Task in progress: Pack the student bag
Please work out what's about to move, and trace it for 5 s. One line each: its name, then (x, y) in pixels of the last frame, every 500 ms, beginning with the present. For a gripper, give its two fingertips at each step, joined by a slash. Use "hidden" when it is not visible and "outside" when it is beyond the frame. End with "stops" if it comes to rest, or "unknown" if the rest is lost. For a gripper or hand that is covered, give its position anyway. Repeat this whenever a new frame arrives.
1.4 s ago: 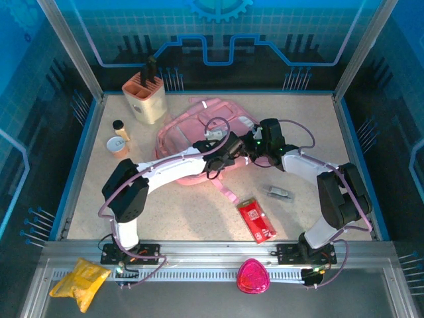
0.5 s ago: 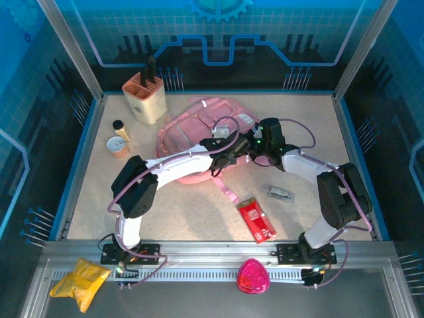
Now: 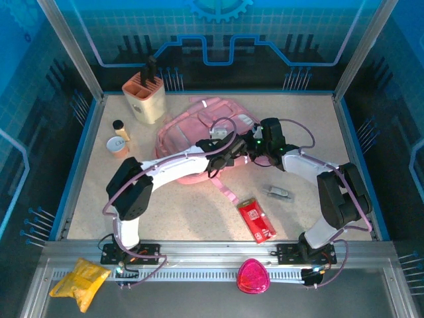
robot's left gripper: (218, 155)/(219, 155) (216, 157)/(220, 157) (217, 157)/(218, 157) (206, 165)/(206, 165) (215, 163)/(215, 163) (215, 163)/(215, 163) (215, 164)/(215, 164) (202, 168)/(202, 168) (219, 169)/(220, 169) (219, 170)/(219, 170) (214, 170)/(219, 170)
robot's right gripper: (231, 144)/(231, 144) (231, 145)/(231, 145) (231, 145)/(231, 145) (232, 142)/(232, 142) (236, 131)/(241, 136) (229, 148)/(235, 154) (227, 148)/(227, 148) (236, 138)/(236, 138) (238, 135)/(244, 139) (228, 150)/(231, 153) (230, 153)/(230, 153)

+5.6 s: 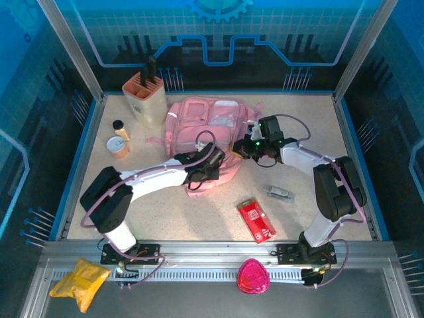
pink backpack: (208, 141) (210, 141) (213, 142) (213, 142) (213, 140) (213, 138) (214, 138) (216, 139) (217, 138) stops
robot's left gripper: (209, 170)/(210, 170) (209, 166)/(209, 166) (218, 166)/(218, 166) (217, 167)/(217, 167) (198, 168)/(199, 168) (220, 168)/(220, 168) (216, 170)/(216, 170) (193, 158)/(193, 158) (190, 145)/(190, 145) (178, 146)/(188, 145) (206, 186)/(217, 183)
robot's right gripper: (232, 151)/(232, 151) (233, 139)/(237, 143) (233, 153)/(239, 160) (232, 154)/(232, 154) (240, 140)/(240, 140) (231, 147)/(236, 152) (232, 152)/(232, 152) (238, 146)/(238, 147) (236, 144)/(236, 144) (236, 145)/(242, 150) (249, 185)/(264, 188)

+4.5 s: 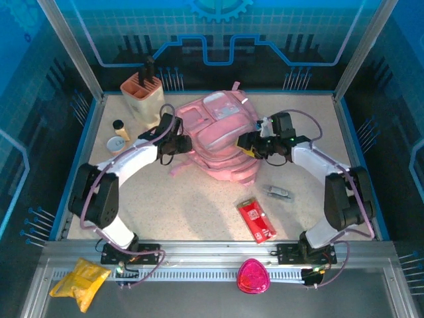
red flat package: (256, 220) (250, 218) (245, 215) (240, 213) (240, 212) (240, 213) (239, 214) (243, 204) (252, 188) (260, 172) (261, 167)
robot's left gripper: (178, 147)/(188, 145) (207, 186)/(217, 184) (211, 198)/(221, 195) (207, 205)/(216, 201) (220, 209)/(225, 206) (225, 207)/(227, 206) (225, 207)/(226, 206) (215, 197)/(223, 195) (215, 153)/(228, 159) (222, 142)/(234, 152) (223, 139)/(231, 146)
robot's right gripper: (236, 145)/(243, 150) (249, 185)/(264, 189) (246, 212)/(258, 213) (225, 206)/(237, 204) (246, 212)/(261, 213) (242, 216)/(252, 217) (247, 219)/(248, 219) (251, 207)/(251, 207) (263, 185)/(263, 185) (268, 177)/(268, 177) (268, 175)/(268, 175)

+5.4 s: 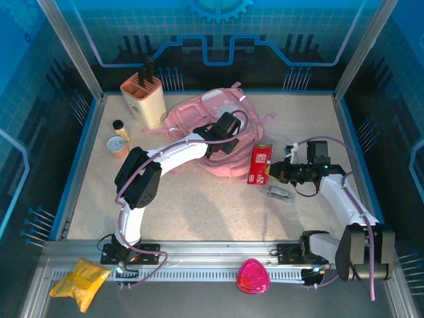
pink backpack: (217, 132) (217, 132) (217, 132) (217, 132) (217, 132) (216, 132) (215, 132) (214, 133) (214, 137) (215, 141) (215, 141)
red flat package: (260, 164) (260, 164) (260, 163) (257, 163) (255, 160) (258, 159) (258, 159) (255, 161) (241, 154) (222, 144) hidden
robot's left gripper: (222, 134)/(231, 141) (219, 134)/(230, 142) (215, 133)/(227, 143) (213, 133)/(228, 144) (215, 129)/(231, 139) (226, 135)/(241, 147) (223, 135)/(232, 141) (225, 133)/(225, 134) (218, 129)/(219, 130) (216, 127)/(217, 127) (215, 125)/(224, 128)
robot's right gripper: (266, 172)/(266, 172) (266, 172)/(266, 172) (266, 171)/(266, 171) (265, 171)/(265, 171) (261, 168)/(261, 168) (265, 166)/(265, 166) (265, 167)/(265, 167) (264, 170)/(264, 170) (248, 166)/(248, 166) (220, 146)/(224, 149) (234, 154)/(242, 156)

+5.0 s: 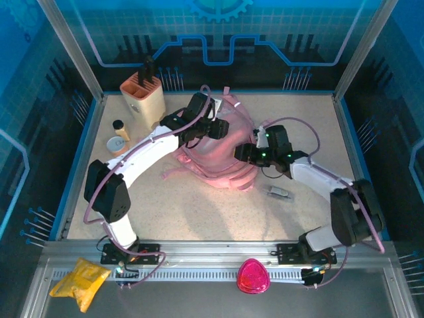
pink backpack: (215, 141) (214, 141) (214, 141) (214, 141) (215, 141) (215, 131) stops
robot's left gripper: (214, 125)/(225, 128) (179, 150)/(195, 145) (177, 157)/(190, 148) (180, 149)/(188, 142) (185, 153)/(192, 147) (211, 166)/(221, 160) (195, 157)/(204, 150) (196, 165)/(202, 158) (195, 170)/(201, 163) (192, 160)/(192, 159) (180, 150)/(182, 148)
robot's right gripper: (234, 154)/(243, 156) (235, 167)/(246, 169) (228, 175)/(239, 176) (227, 175)/(238, 176) (228, 168)/(237, 171) (243, 133)/(253, 137) (221, 159)/(232, 158) (215, 162)/(222, 162) (215, 163)/(216, 163) (223, 163)/(223, 163) (237, 162)/(237, 162)

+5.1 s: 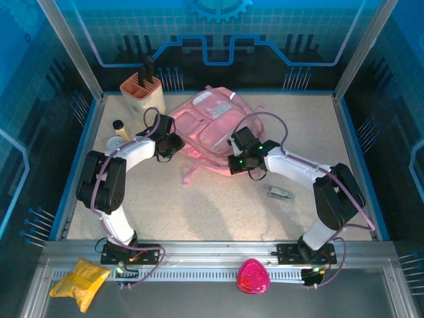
pink backpack: (215, 130) (216, 134) (216, 135) (215, 136) (212, 140) (209, 146) (210, 146) (210, 146) (210, 146) (205, 147) (200, 149)
robot's left gripper: (176, 149)/(181, 145) (194, 165)/(201, 158) (207, 172)/(212, 165) (211, 165)/(212, 165) (189, 155)/(189, 155) (171, 153)/(174, 150) (181, 166)/(189, 157) (201, 179)/(208, 168) (208, 172)/(210, 168) (191, 167)/(191, 167) (177, 168)/(177, 168)
robot's right gripper: (233, 166)/(233, 166) (227, 176)/(227, 176) (227, 176)/(227, 176) (228, 176)/(228, 176) (242, 164)/(242, 164) (225, 178)/(225, 178) (223, 180)/(223, 180) (223, 180)/(223, 180) (224, 180)/(224, 180) (230, 175)/(230, 175) (234, 163)/(234, 163)

